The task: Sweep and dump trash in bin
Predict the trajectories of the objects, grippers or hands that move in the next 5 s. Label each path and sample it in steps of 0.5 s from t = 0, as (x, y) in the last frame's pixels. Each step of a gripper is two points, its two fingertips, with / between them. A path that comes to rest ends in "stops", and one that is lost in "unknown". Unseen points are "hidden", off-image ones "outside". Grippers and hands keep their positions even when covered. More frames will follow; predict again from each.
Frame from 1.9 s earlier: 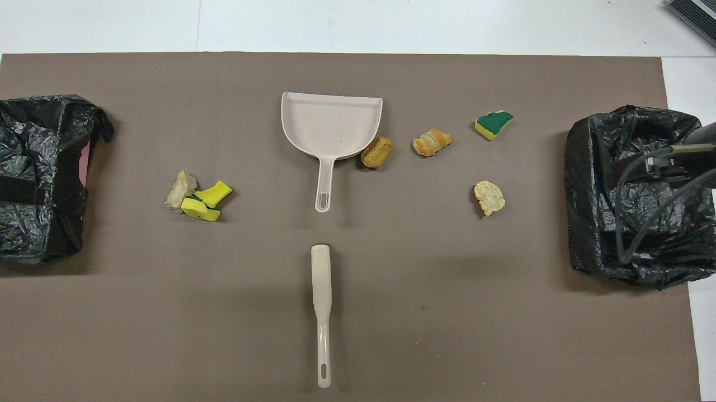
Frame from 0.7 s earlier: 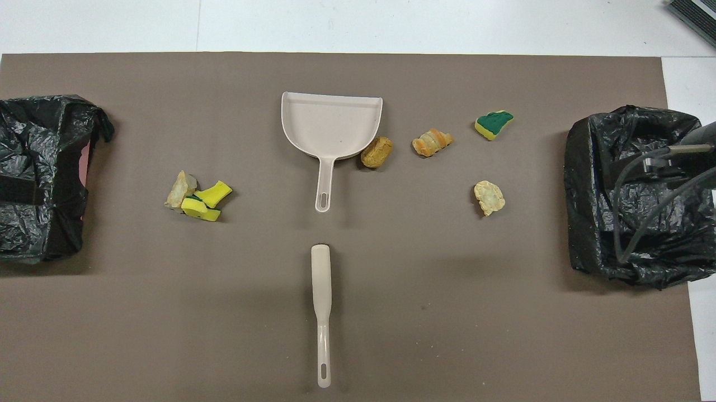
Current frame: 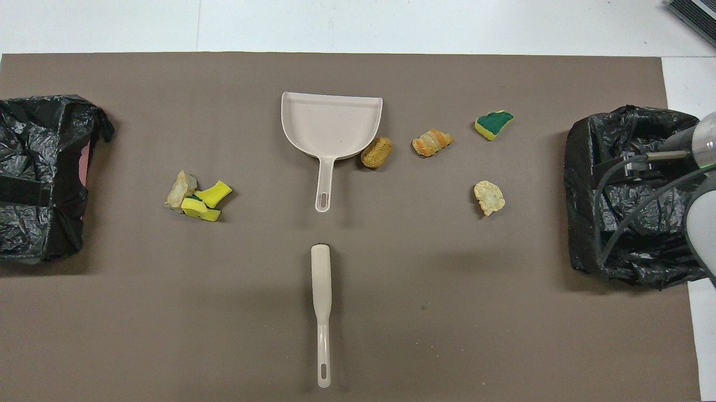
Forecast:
beige dustpan: (330, 132) (330, 132) (330, 132) (330, 132) (330, 132) (330, 132) (330, 132) (335, 130) (353, 122) (362, 128) (354, 158)
beige hand brush: (322, 310) (322, 310) (322, 310) (322, 310) (322, 310) (322, 310) (323, 310) (313, 307) (248, 292) (165, 262) (127, 232)
robot's left gripper: (40, 198)/outside (60, 226)/outside (167, 276)/(106, 270) (275, 317)/(220, 317) (334, 349)/(288, 349) (344, 346)/(301, 346) (332, 345)/(313, 345) (320, 343)/(308, 342) (260, 337)/(247, 337) (159, 302)/(145, 304) (113, 269)/(99, 271)
robot's right gripper: (647, 182)/(592, 183) (621, 175)/(566, 180) (539, 160)/(491, 169) (450, 154)/(405, 158) (389, 157)/(346, 154) (361, 167)/(319, 163) (342, 180)/(310, 177) (337, 180)/(323, 179) (358, 163)/(343, 164) (411, 173)/(399, 180) (407, 188)/(399, 199)

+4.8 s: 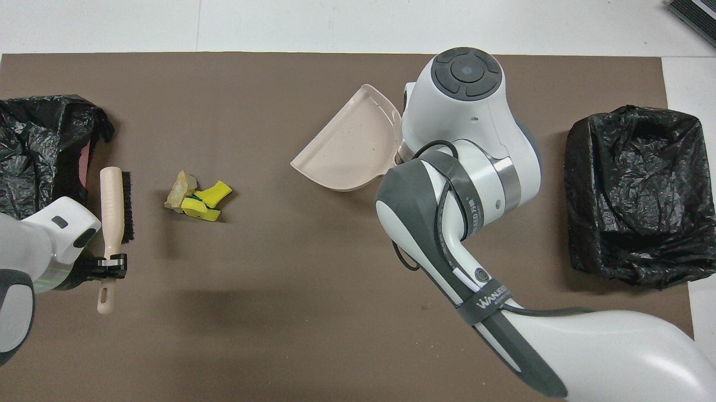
beige dustpan: (357, 147) (348, 177) (340, 206) (335, 225) (337, 223) (346, 212) (392, 198) (473, 188) (592, 191) (677, 197) (704, 196)
beige hand brush: (113, 231) (153, 234) (193, 238) (236, 246) (286, 266) (255, 254) (227, 242) (264, 265) (310, 296) (323, 310) (323, 314)
striped pastry piece: (180, 190) (206, 191) (231, 193) (267, 200) (323, 217) (332, 208) (376, 194) (456, 185) (572, 187) (659, 193) (655, 188)
yellow sponge piece: (214, 193) (234, 191) (255, 188) (289, 192) (350, 210) (360, 200) (408, 183) (487, 171) (602, 171) (687, 177) (702, 181)
yellow sponge piece: (199, 209) (225, 213) (251, 218) (282, 229) (324, 252) (335, 243) (385, 230) (470, 222) (588, 225) (675, 230) (696, 226)
robot's left gripper: (118, 271)/(104, 274) (130, 263)/(117, 265) (180, 266)/(168, 266) (239, 282)/(228, 280) (281, 301)/(270, 299) (258, 295)/(245, 294) (218, 276)/(204, 278) (279, 305)/(265, 307) (323, 335)/(310, 335) (329, 344)/(317, 345) (332, 350)/(314, 351)
robot's right gripper: (410, 179)/(400, 189) (409, 214)/(404, 227) (393, 228)/(390, 242) (392, 223)/(390, 237) (392, 221)/(390, 235) (397, 215)/(395, 228) (452, 191)/(451, 205) (546, 172)/(549, 187) (663, 175)/(667, 190) outside outside

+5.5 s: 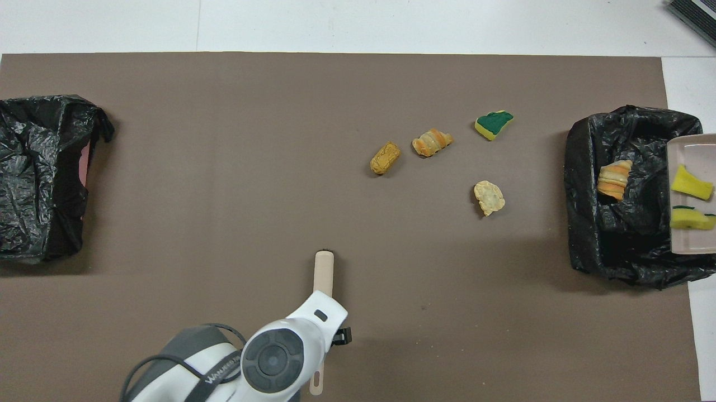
beige dustpan: (710, 194) (710, 173) (709, 161) (661, 163) (613, 161) (571, 145) (491, 136) (396, 133) (338, 130) (323, 133) (322, 134)
yellow sponge piece: (691, 184) (678, 174) (677, 174) (678, 174) (678, 174) hidden (678, 174) stops
yellow sponge piece: (693, 219) (669, 208) (665, 207) (666, 207) (666, 207) hidden (666, 207) stops
robot's left gripper: (335, 333)/(293, 339) (264, 260)/(219, 271) (172, 243)/(123, 247) (99, 232)/(41, 236) (72, 196)/(9, 201) (58, 189)/outside (51, 190)/outside stops
robot's right gripper: outside outside outside outside (699, 172)/(694, 189) (651, 185)/(638, 196) (534, 188)/(519, 192) (407, 191)/(392, 190) (332, 181)/(318, 179) (324, 187)/(311, 186) (331, 187)/(293, 183)

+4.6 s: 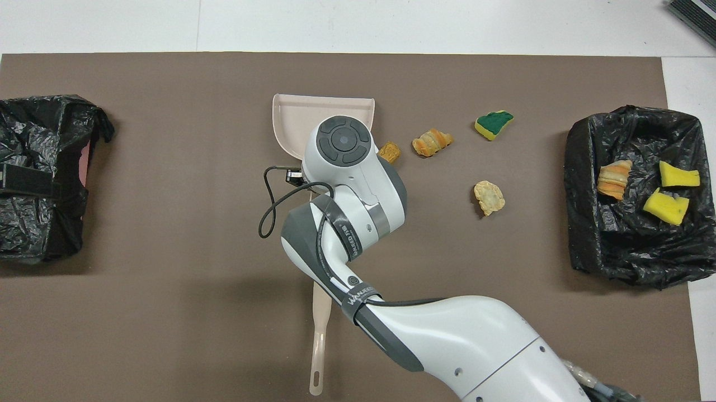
beige dustpan: (322, 134) (322, 134) (322, 134) (322, 134) (322, 134) (322, 134) (322, 134) (315, 124) (275, 133) (269, 170) (283, 198)
beige hand brush: (321, 316) (321, 316) (321, 316) (321, 316) (322, 316) (330, 315) (371, 307) (463, 261) (530, 211) (548, 175) (535, 156)
robot's left gripper: (52, 191)/outside (51, 180)/outside (144, 132)/(86, 136) (266, 141)/(218, 141) (317, 153)/(274, 153) (334, 183)/(293, 182) (333, 189)/(304, 188) (310, 181)/(296, 178) (225, 180)/(214, 170) (182, 200)/(179, 185) (217, 221)/(213, 208)
robot's right gripper: (323, 187)/(309, 186) (336, 192)/(293, 188) (330, 261)/(286, 259) (340, 319)/(298, 314) (336, 347)/(304, 341) (327, 344)/(315, 342) (373, 342)/(360, 339) (469, 290)/(456, 289) (543, 232)/(530, 232) (557, 193)/(545, 196) (552, 172)/(541, 176)

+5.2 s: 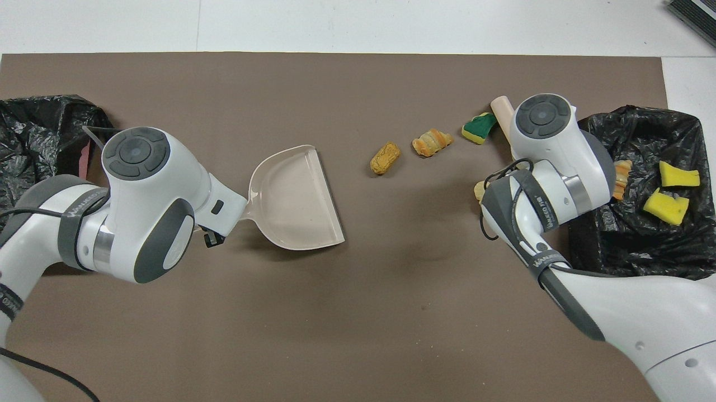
beige hand brush: (526, 154) (470, 166) (411, 183) (355, 202) (361, 197) (450, 179) (504, 187) (504, 211) (467, 217) (407, 200) (361, 196)
brown nugget: (385, 159) (385, 159) (346, 176) (302, 202) (287, 209) stops
striped pastry piece: (432, 142) (416, 148) (358, 159) (316, 169) (301, 170) (298, 169) stops
green and yellow sponge piece: (479, 127) (440, 148) (381, 166) (323, 187) (323, 198) (331, 197) stops
pale bread chunk: (489, 198) hidden hidden (472, 205) hidden hidden (472, 205) (472, 205) (445, 208) hidden hidden
robot's left gripper: (220, 226)/(216, 212) (224, 232)/(220, 219) (225, 234)/(221, 221) (226, 235)/(221, 222) (226, 237)/(221, 225) (229, 240)/(224, 228) stops
robot's right gripper: (535, 171)/(525, 176) (481, 185)/(471, 190) (422, 204)/(412, 209) (364, 228)/(355, 233) (362, 229)/(351, 233) (460, 205)/(448, 207) (527, 214)/(515, 215) (514, 237)/(502, 237) (472, 239)/(461, 240) (417, 221)/(406, 223) (369, 220)/(358, 222)

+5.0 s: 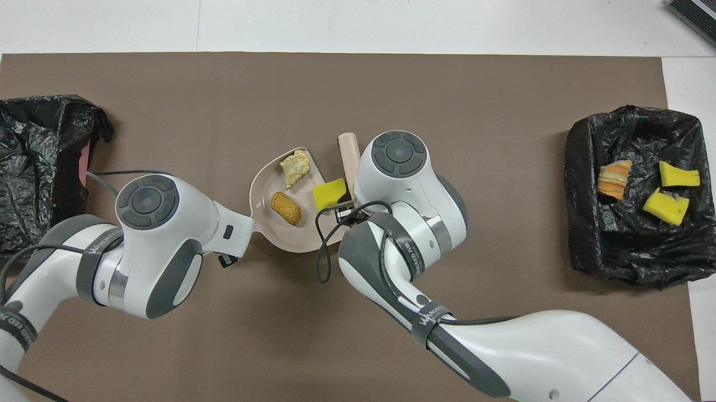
beige dustpan: (291, 207) (291, 206) (291, 206) (299, 219) (301, 222) (300, 222) (298, 219) (287, 205) (224, 173) (138, 151) (44, 150)
beige hand brush: (358, 197) (414, 183) (453, 219) (427, 237) (395, 228) (338, 225) (330, 223) (361, 249) (359, 296) (339, 323) (338, 325)
brown nugget: (286, 208) (285, 207) (286, 207) (293, 219) (295, 222) (284, 229) (281, 228) (272, 218) (216, 191) (132, 173) (34, 174)
striped pastry piece: (295, 168) (293, 166) (294, 167) (307, 181) (310, 184) (304, 184) (302, 182) (282, 169) (214, 136) (119, 116) (7, 121)
green and yellow sponge piece: (329, 195) (328, 193) (328, 194) (337, 206) (337, 209) (306, 221) (302, 224) (295, 214) (242, 182) (158, 158) (57, 154)
pale bread chunk: hidden hidden (417, 215) (408, 213) (375, 205) (320, 205) (313, 208) (306, 187) (244, 147) (154, 120) (41, 116)
robot's left gripper: (230, 243)/(224, 230) (230, 243)/(224, 231) (230, 243)/(224, 231) (236, 251)/(231, 238) (236, 253)/(231, 240) (236, 253)/(231, 240) (236, 253)/(230, 241) (234, 251)/(226, 240) (176, 231)/(164, 222) (95, 222)/(81, 215) outside
robot's right gripper: (369, 220)/(358, 222) (418, 206)/(406, 208) (456, 246)/(444, 245) (420, 274)/(410, 269) (396, 253)/(385, 252) (339, 255)/(327, 255) (331, 254)/(320, 255) (373, 277)/(360, 278) (366, 330)/(353, 331) (343, 357)/(332, 357) (366, 312)/(324, 313)

